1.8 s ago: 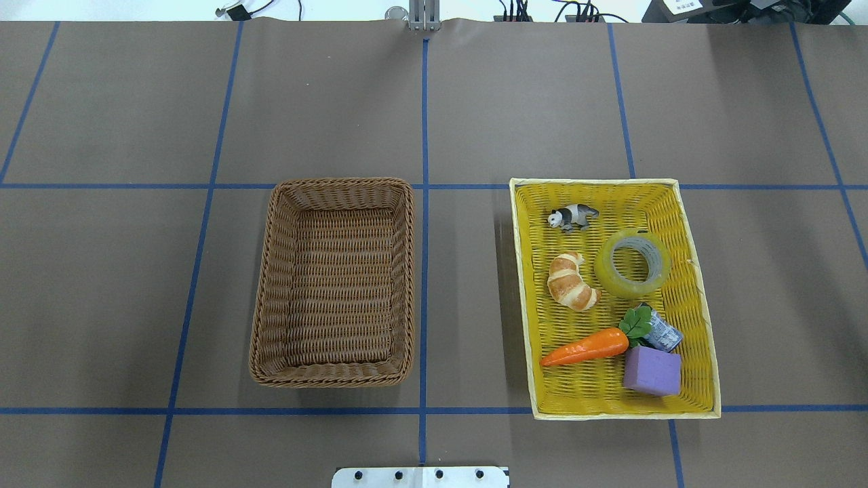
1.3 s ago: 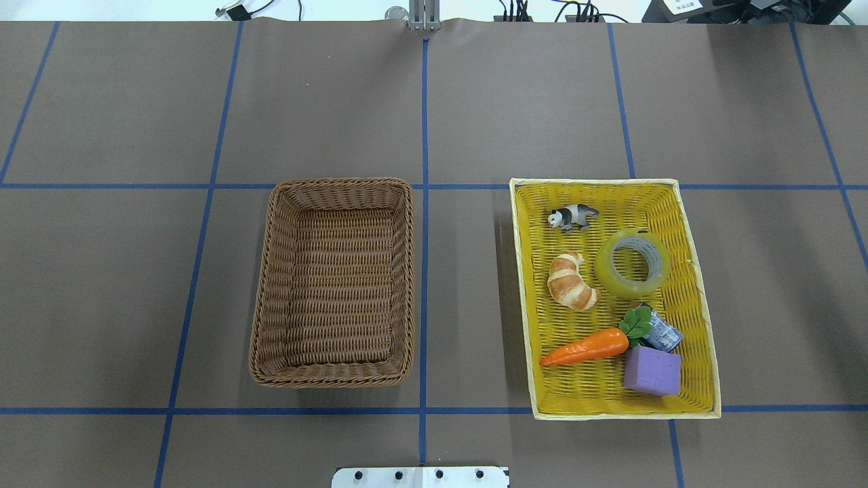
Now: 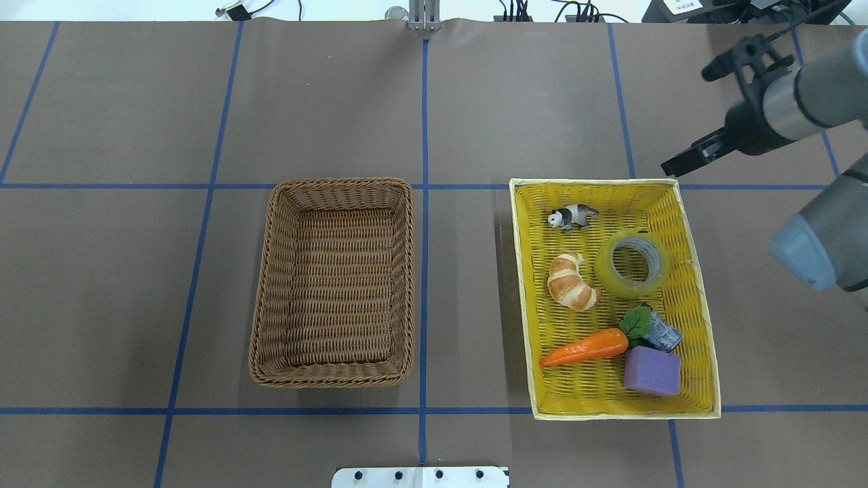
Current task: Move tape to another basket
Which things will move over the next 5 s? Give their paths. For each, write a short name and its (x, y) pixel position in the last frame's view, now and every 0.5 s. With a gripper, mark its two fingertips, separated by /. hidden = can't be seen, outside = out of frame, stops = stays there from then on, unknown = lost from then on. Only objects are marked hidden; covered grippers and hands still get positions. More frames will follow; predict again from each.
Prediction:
yellow tape roll: (633, 263) (629, 263) (626, 263) (622, 263) (643, 209) (656, 147) (589, 118) (501, 118) (406, 144) (352, 172) (340, 180)
robot's left gripper: outside outside outside outside outside outside outside (45, 52)/(74, 66) (179, 73)/(202, 75) (281, 122)/(305, 123) (294, 137)/(318, 137)
robot's right gripper: (665, 170)/(705, 146) (623, 226)/(659, 200) (632, 256)/(663, 230) (632, 254)/(644, 243) (653, 209)/(662, 202) (673, 138)/(683, 132) (612, 106)/(623, 103) (522, 115)/(534, 112) (421, 138)/(435, 136) (375, 170)/(389, 167) (364, 178)/(378, 175)

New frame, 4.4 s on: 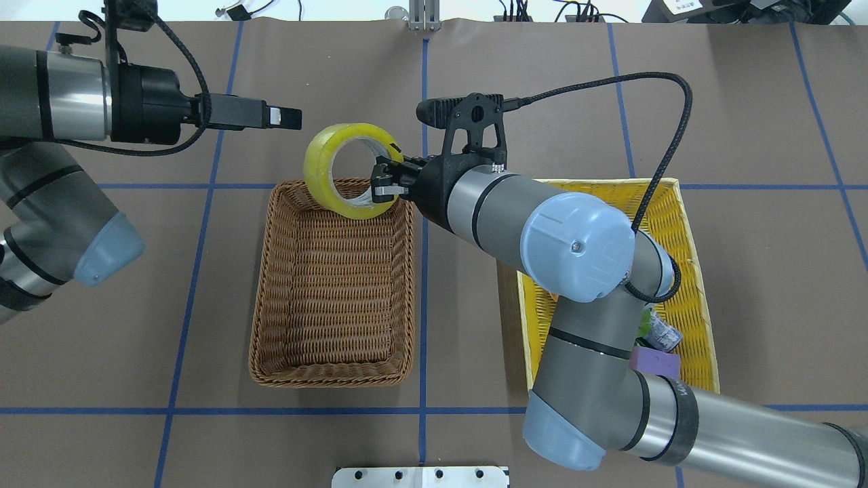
yellow tape roll: (354, 171) (343, 179) (335, 186) (334, 191) (330, 198) (329, 211) (346, 246) (353, 264) stops
robot's left gripper: (272, 117)/(296, 118) (292, 133)/(316, 132) (307, 152)/(332, 154) (326, 164)/(340, 166) (319, 169)/(333, 169) (312, 193)/(325, 182) (334, 233)/(346, 219) (341, 251)/(355, 240) stops
robot's right gripper: (380, 163)/(394, 161) (366, 178)/(380, 176) (359, 176)/(374, 173) (353, 175)/(384, 168) (402, 154)/(460, 146) (552, 99)/(606, 96) (718, 98)/(770, 82) (866, 145)/outside outside outside outside

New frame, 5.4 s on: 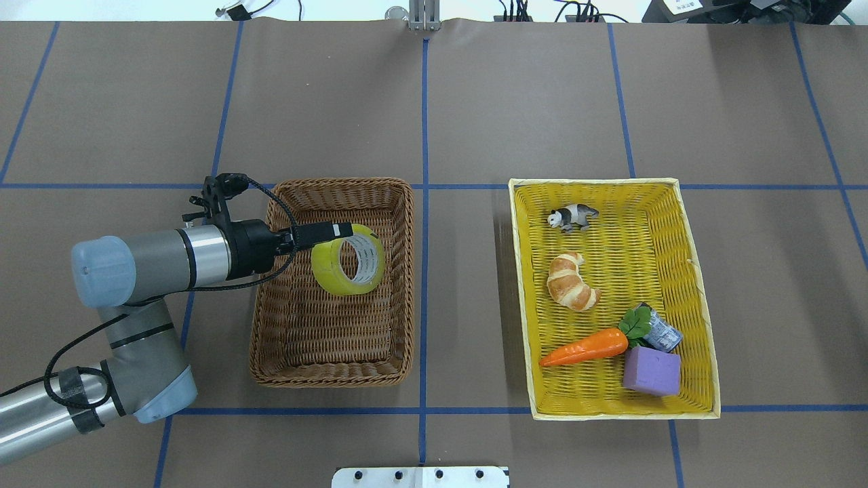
yellow tape roll: (347, 259) (332, 264) stops
robot's left gripper: (325, 234)/(351, 228) (279, 187)/(307, 184) (167, 124)/(202, 127) (15, 85)/(60, 101) outside outside outside outside outside outside outside

